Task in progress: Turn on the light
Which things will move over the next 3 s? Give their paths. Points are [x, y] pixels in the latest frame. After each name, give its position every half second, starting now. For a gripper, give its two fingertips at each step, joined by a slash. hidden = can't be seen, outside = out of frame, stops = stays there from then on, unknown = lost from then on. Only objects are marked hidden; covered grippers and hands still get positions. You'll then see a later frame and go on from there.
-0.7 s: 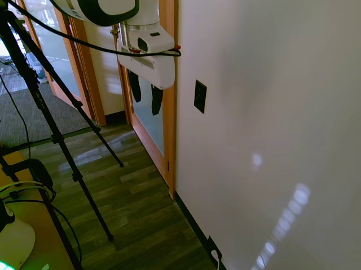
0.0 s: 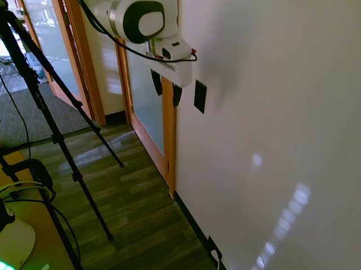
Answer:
robot gripper: [160, 95]/[175, 106] [184, 98]/[196, 110] [192, 98]/[202, 110] [193, 98]/[201, 107] [194, 98]/[200, 103] [196, 96]/[199, 100] [197, 96]/[199, 98]

